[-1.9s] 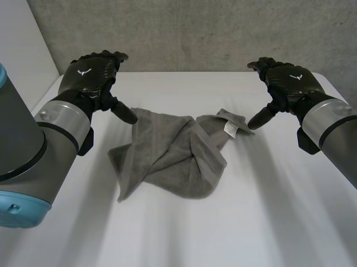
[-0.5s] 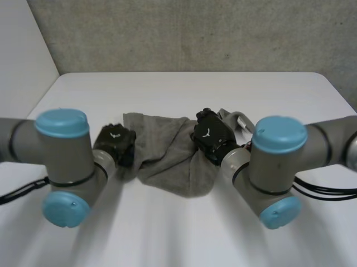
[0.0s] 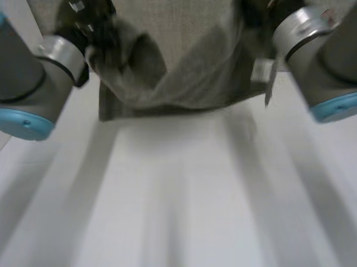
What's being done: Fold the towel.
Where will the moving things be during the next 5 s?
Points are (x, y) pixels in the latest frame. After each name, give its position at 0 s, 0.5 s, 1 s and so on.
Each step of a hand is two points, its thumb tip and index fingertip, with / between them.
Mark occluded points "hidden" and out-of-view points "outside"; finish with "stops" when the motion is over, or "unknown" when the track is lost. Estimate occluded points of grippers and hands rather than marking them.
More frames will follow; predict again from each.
gray towel: (186, 75) (181, 101) (176, 127) (173, 136) (174, 120) (175, 111) (180, 125) (185, 139) (189, 149) (187, 144) (184, 139)
left robot hand: (110, 49)/(115, 31) (115, 102)/(129, 72) (119, 155)/(143, 113) (116, 167)/(141, 126) (102, 119)/(115, 94) (93, 87)/(98, 73) (101, 117)/(110, 91) (110, 148)/(122, 109) (115, 170)/(130, 124) (110, 161)/(120, 125) (104, 151)/(110, 127)
right robot hand: (249, 28)/(241, 11) (244, 88)/(227, 60) (239, 148)/(213, 108) (241, 164)/(214, 124) (253, 115)/(238, 89) (263, 82)/(256, 66) (264, 116)/(250, 88) (264, 150)/(244, 110) (265, 173)/(241, 126) (266, 154)/(249, 118) (266, 135)/(257, 110)

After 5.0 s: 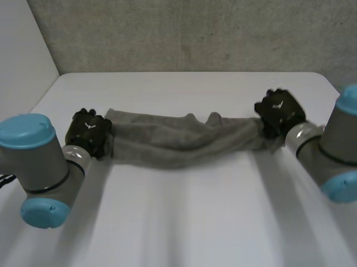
left robot hand: (104, 151)/(110, 127) (104, 150)/(110, 124) (103, 148)/(109, 121) (98, 146)/(107, 117) (91, 164)/(103, 126) (91, 167)/(104, 129) (94, 162)/(106, 124) (96, 167)/(110, 131) (96, 156)/(108, 126) (104, 151)/(114, 128) (105, 143)/(113, 128)
right robot hand: (266, 135)/(257, 110) (269, 146)/(256, 111) (272, 157)/(256, 112) (273, 164)/(255, 112) (271, 170)/(252, 118) (269, 173)/(250, 121) (270, 172)/(251, 120) (269, 173)/(250, 121) (269, 173)/(250, 122) (266, 172)/(247, 122) (269, 163)/(251, 119)

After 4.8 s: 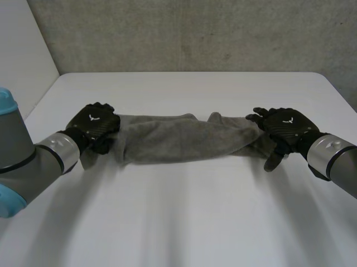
left robot hand: (109, 145)/(117, 129) (99, 141)/(106, 126) (89, 138)/(94, 123) (94, 139)/(98, 125) (101, 141)/(106, 128) (107, 142)/(112, 130) (105, 139)/(112, 119) (96, 144)/(108, 100) (86, 169)/(101, 123) (75, 171)/(91, 128) (73, 159)/(91, 118)
right robot hand: (268, 169)/(247, 117) (272, 155)/(258, 122) (275, 142)/(268, 128) (274, 141)/(267, 131) (271, 143)/(264, 134) (269, 142)/(262, 133) (271, 126)/(265, 108) (280, 130)/(267, 85) (303, 160)/(281, 113) (312, 169)/(284, 128) (299, 157)/(275, 120)

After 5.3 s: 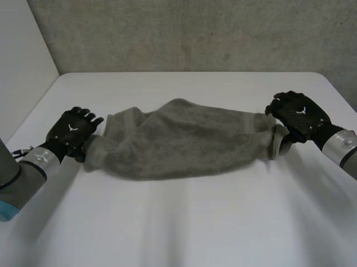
gray towel: (185, 141) (187, 139) (189, 140) (188, 141) (188, 142) (186, 139) (181, 132) (181, 136) (185, 128) stops
left robot hand: (82, 160)/(103, 119) (85, 162)/(103, 120) (89, 167)/(108, 127) (82, 158)/(102, 118) (94, 168)/(120, 131) (91, 158)/(115, 126) (65, 129)/(75, 114) (80, 136)/(87, 120) (86, 135)/(95, 107) (82, 155)/(93, 122) (90, 159)/(104, 125)
right robot hand: (282, 149)/(267, 111) (300, 122)/(295, 113) (303, 116)/(298, 107) (298, 119)/(294, 110) (296, 121)/(292, 111) (295, 120)/(290, 110) (293, 118)/(287, 108) (279, 126)/(273, 110) (281, 122)/(276, 95) (282, 132)/(272, 90) (279, 137)/(262, 97)

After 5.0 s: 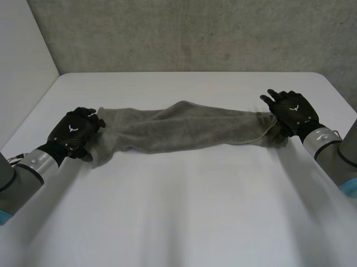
gray towel: (184, 130) (185, 129) (187, 132) (179, 121) (173, 47) (186, 105) (187, 134) (184, 137) stops
left robot hand: (90, 159)/(104, 125) (94, 156)/(106, 128) (95, 140)/(101, 125) (63, 108)/(66, 96) (50, 30)/(50, 18) (104, 109)/(107, 95) (105, 140)/(113, 117) (108, 165)/(124, 129) (113, 165)/(129, 133) (112, 160)/(125, 133) (111, 156)/(121, 133)
right robot hand: (279, 137)/(262, 97) (279, 130)/(270, 94) (282, 121)/(278, 109) (290, 137)/(283, 129) outside (281, 100)/(277, 88) (279, 128)/(274, 117) (276, 130)/(272, 119) (275, 133)/(271, 122) (274, 135)/(271, 125) (274, 137)/(270, 127)

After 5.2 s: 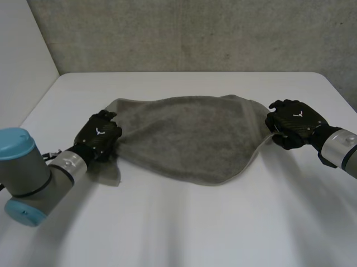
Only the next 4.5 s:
gray towel: (183, 139) (183, 139) (183, 139) (183, 139) (183, 139) (183, 139) (182, 137) (179, 139) (178, 143) (180, 146)
left robot hand: (111, 154)/(120, 133) (109, 162)/(124, 133) (108, 171)/(128, 134) (106, 179)/(133, 134) (100, 184)/(122, 147) (102, 179)/(118, 156) (99, 152)/(108, 137) (80, 138)/(85, 121) (68, 140)/(73, 120) (69, 146)/(77, 122)
right robot hand: (274, 138)/(270, 128) (270, 138)/(266, 128) (267, 138)/(263, 128) (263, 138)/(259, 128) (263, 140)/(259, 130) (263, 141)/(259, 131) (268, 143)/(263, 133) (288, 136)/(281, 126) (294, 132)/(287, 121) (281, 135)/(273, 125)

